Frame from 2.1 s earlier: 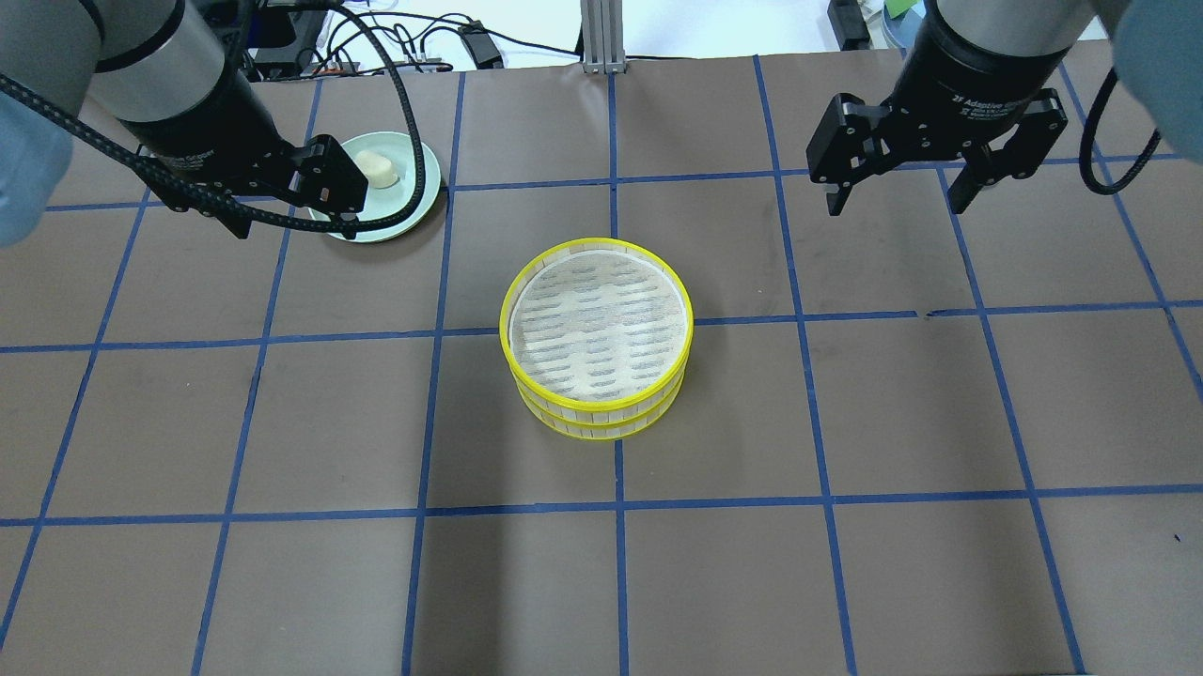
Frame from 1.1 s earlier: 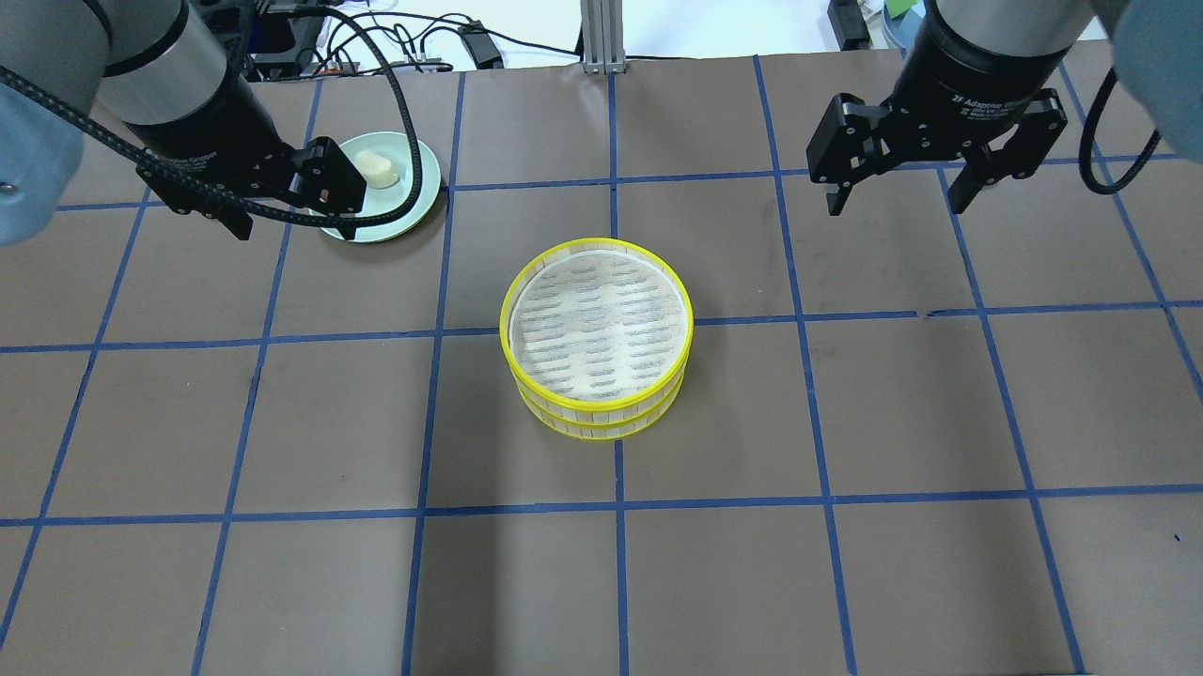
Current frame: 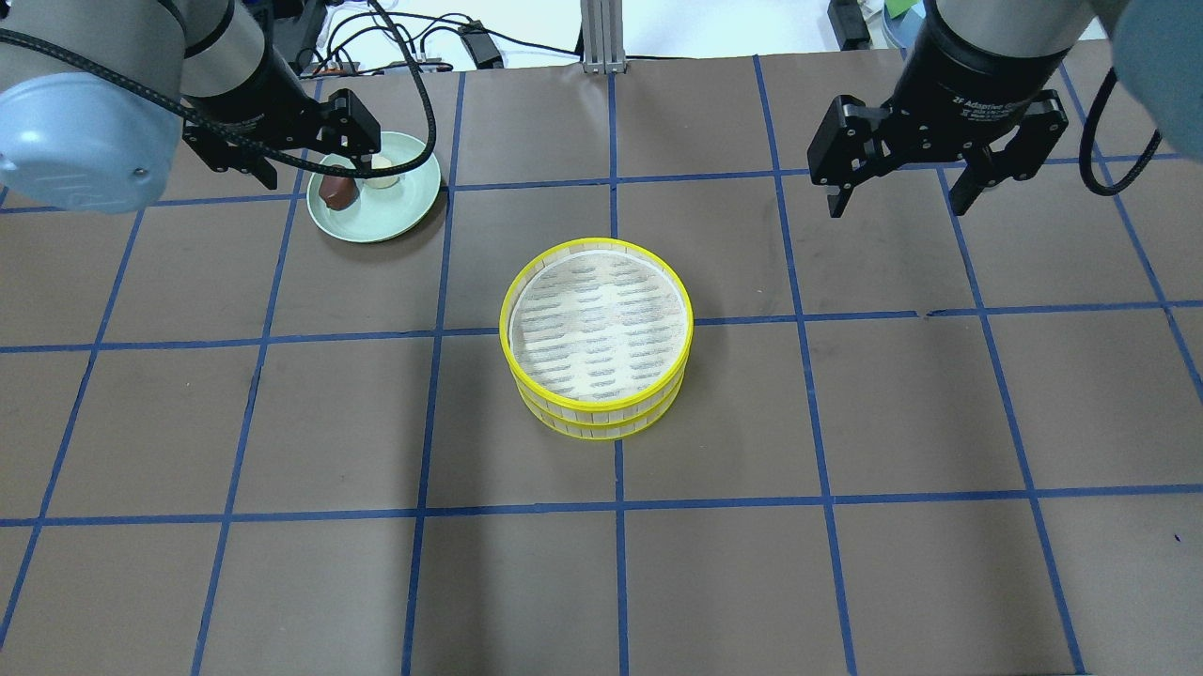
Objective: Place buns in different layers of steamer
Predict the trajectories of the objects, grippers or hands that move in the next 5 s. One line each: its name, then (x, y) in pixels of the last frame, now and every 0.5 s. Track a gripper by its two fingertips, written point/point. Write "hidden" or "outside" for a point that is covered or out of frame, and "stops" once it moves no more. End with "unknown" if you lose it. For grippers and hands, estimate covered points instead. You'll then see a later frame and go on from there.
yellow-rimmed steamer layer (upper tier): (596, 332) (596, 332) (596, 332) (596, 332) (596, 332) (605, 332) (617, 329) (703, 304) (810, 275) (858, 279) (861, 284)
white bun: (378, 171) (378, 171) (378, 171) (378, 171) (378, 171) (378, 173) (375, 172) (370, 171) (365, 171) (387, 167) (469, 180)
robot's left gripper: (280, 182)/(366, 171) (295, 163)/(369, 141) (313, 155)/(377, 128) (325, 157)/(381, 126) (354, 180)/(402, 147) (369, 193)/(405, 167) (372, 190)/(400, 169) (375, 180)/(381, 176) (375, 175)/(376, 174) (392, 160)/(393, 159) (482, 179)/(483, 178)
robot's right gripper: (836, 208)/(947, 206) (835, 210)/(946, 209) (800, 232)/(901, 232) (702, 275)/(787, 274) (675, 315)/(749, 316) (686, 327)/(734, 328) (709, 328)/(716, 329) (758, 292)/(766, 293) (909, 263)/(917, 264) (966, 274)/(974, 275) (968, 279)/(975, 279)

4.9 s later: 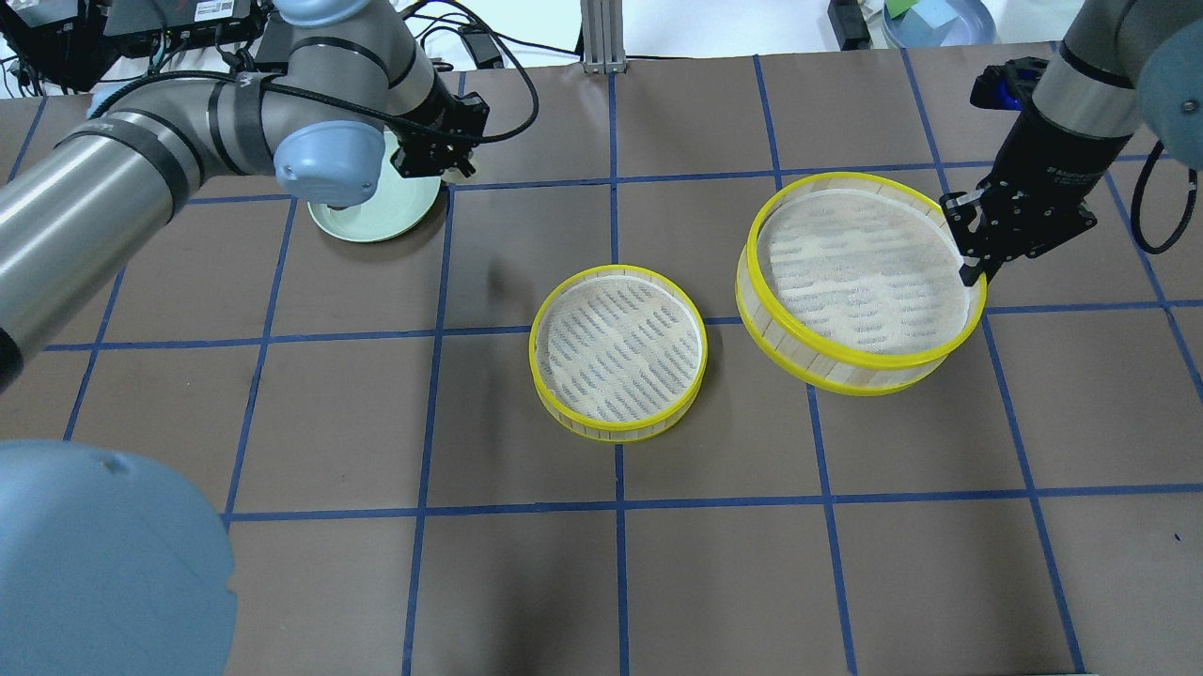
yellow-rimmed steamer layer (upper tier): (861, 284) (860, 284) (857, 285) (853, 287) (843, 289) (727, 287) (618, 313) (613, 324) (618, 325) stops
white bun: (455, 173) (534, 214) hidden hidden (622, 357) (622, 357) hidden hidden hidden hidden hidden
robot's left gripper: (466, 170)/(467, 169) (564, 226)/(564, 226) (609, 290)/(610, 290) (618, 323)/(620, 321) (547, 318)/(602, 281) (410, 244)/(479, 211) (291, 204)/(363, 192) (280, 174)/(346, 177) (291, 165)/(351, 174) (313, 167)/(369, 174) (320, 175)/(370, 181)
robot's right gripper: (968, 279)/(975, 279) (966, 280)/(974, 280) (964, 281)/(972, 281) (959, 285)/(967, 285) (949, 282)/(957, 282) (820, 277)/(827, 277) (714, 310)/(720, 310) (705, 321)/(711, 321) (712, 319)/(718, 319) (702, 325)/(708, 325) (713, 327)/(721, 327)

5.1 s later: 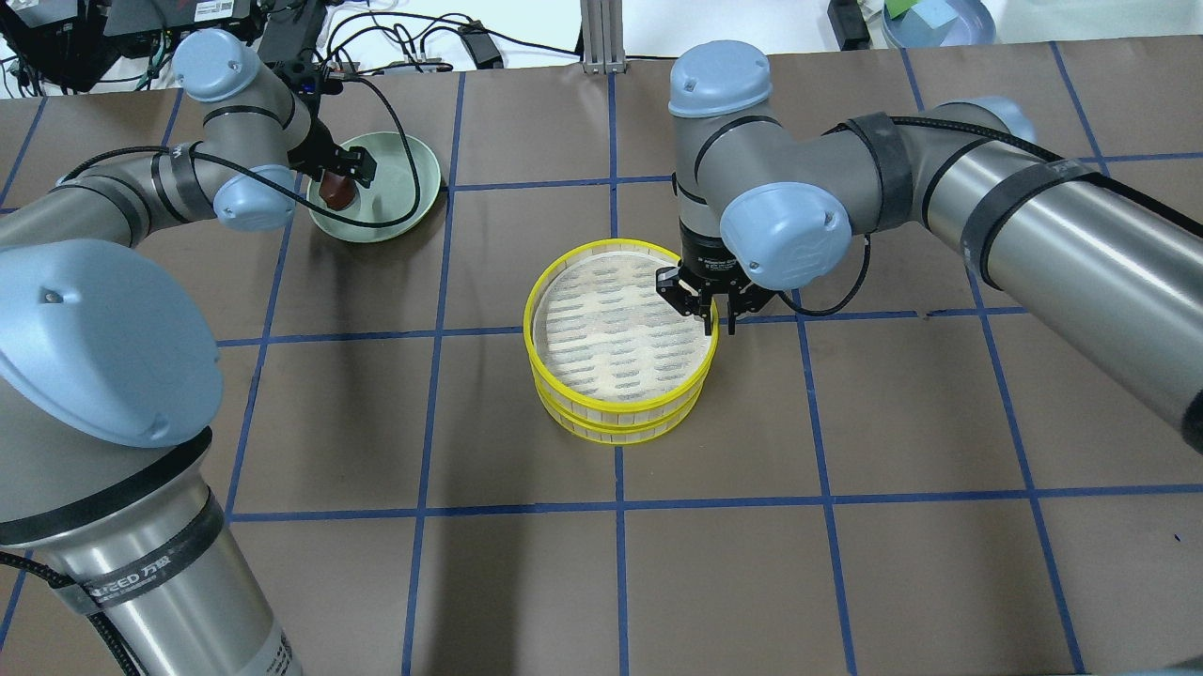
brown bun: (338, 186) (337, 189) (330, 181) (317, 171) (305, 168) (303, 171) (303, 172) (323, 165) (357, 160) (432, 179) (549, 245)
robot's left gripper: (321, 176)/(369, 181) (338, 182)/(353, 184) (335, 173)/(341, 173) (325, 158)/(331, 158) (307, 158)/(313, 157) (303, 163)/(309, 162) (305, 164)/(312, 163) (323, 157)/(330, 155) (347, 148)/(353, 146) (427, 164)/(434, 161) (546, 236)/(553, 232)
robot's right gripper: (712, 328)/(726, 327) (696, 326)/(751, 323) (720, 326)/(726, 326) (720, 316)/(726, 316) (712, 321)/(718, 321) (717, 321)/(723, 321) (719, 323)/(725, 323) (722, 334)/(728, 334) (704, 310)/(749, 306) (733, 228)/(831, 228) (769, 201)/(878, 201)

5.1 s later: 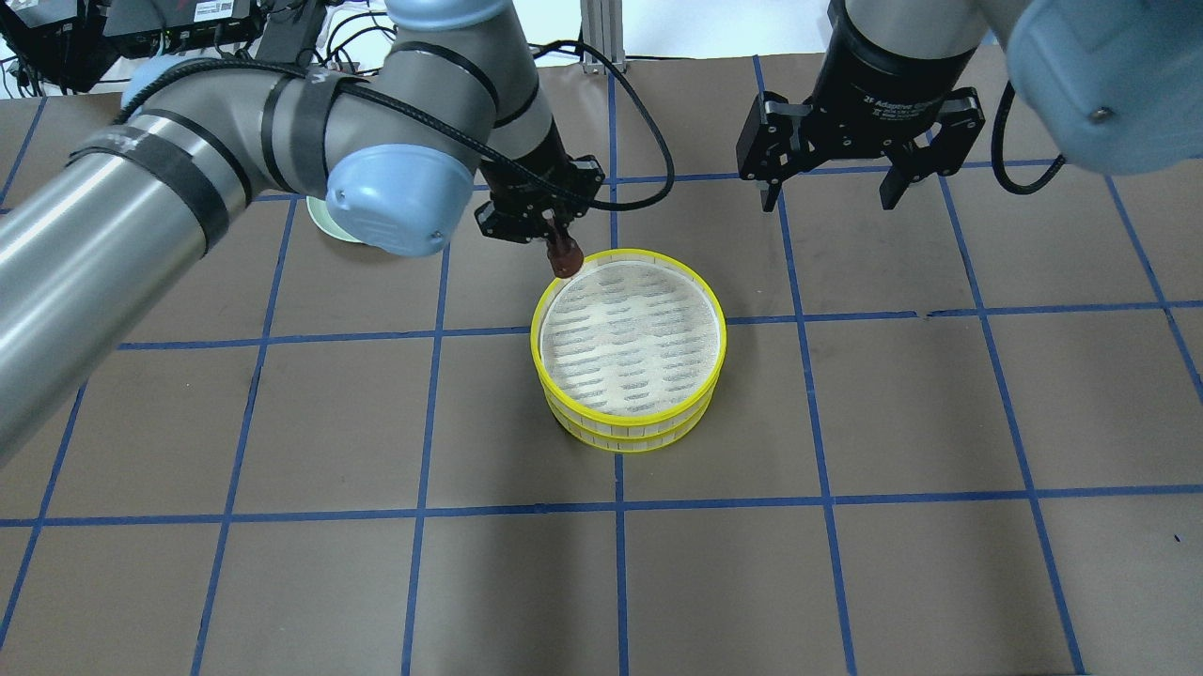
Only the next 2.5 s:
brown bun: (564, 253) (627, 289) (617, 294) (596, 295) (589, 296) (585, 297)
robot's left gripper: (560, 247)/(567, 244) (602, 300)/(629, 287) (572, 304)/(645, 268) (542, 288)/(615, 253) (420, 210)/(503, 187) (281, 191)/(377, 176)
robot's right gripper: (770, 201)/(879, 200) (784, 208)/(894, 202) (789, 210)/(900, 203) (796, 210)/(907, 201) (789, 198)/(899, 192) (785, 189)/(895, 184)

